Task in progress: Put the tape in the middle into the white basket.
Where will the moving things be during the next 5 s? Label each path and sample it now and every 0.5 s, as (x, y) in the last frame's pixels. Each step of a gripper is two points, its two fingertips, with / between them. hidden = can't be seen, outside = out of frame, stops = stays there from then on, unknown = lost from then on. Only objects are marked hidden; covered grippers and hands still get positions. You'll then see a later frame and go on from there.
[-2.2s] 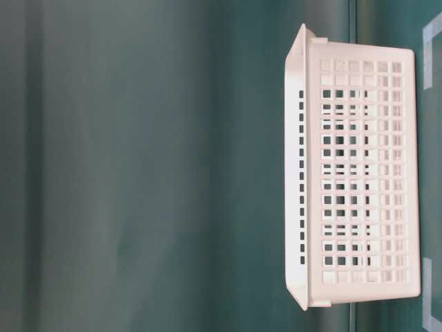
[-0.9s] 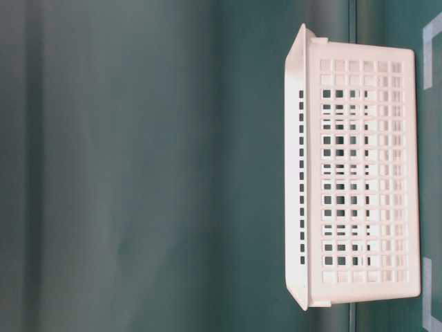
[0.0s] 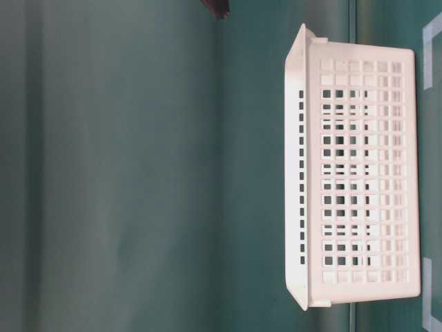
black robot gripper: (222, 17)/(231, 0) (256, 42)/(267, 17) (289, 65)/(307, 45) (326, 87)/(351, 72) (357, 107)/(384, 94) (386, 124)/(409, 114) (415, 141)/(433, 134) outside outside outside outside

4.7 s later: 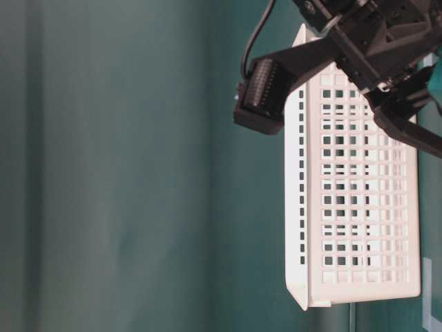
teal tape roll: hidden hidden hidden hidden hidden (428, 187) (360, 182) (315, 185) (289, 183) (269, 169) (268, 151)
black robot gripper: outside outside outside outside outside (421, 194)/(441, 195) (358, 192)/(370, 195) (315, 196)/(323, 200) (290, 195)/(296, 198) (270, 182)/(274, 185) (270, 164)/(273, 167)

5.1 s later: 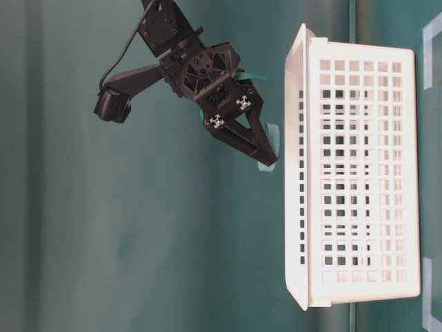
teal tape roll: (269, 147) (275, 137) (387, 136) (392, 136) stops
black robot gripper: (271, 161)/(274, 163) (277, 151)/(279, 153) (276, 152)/(280, 153) (261, 165)/(265, 165) (261, 155)/(269, 153) (263, 143)/(274, 139) (264, 132)/(279, 125) outside outside outside outside

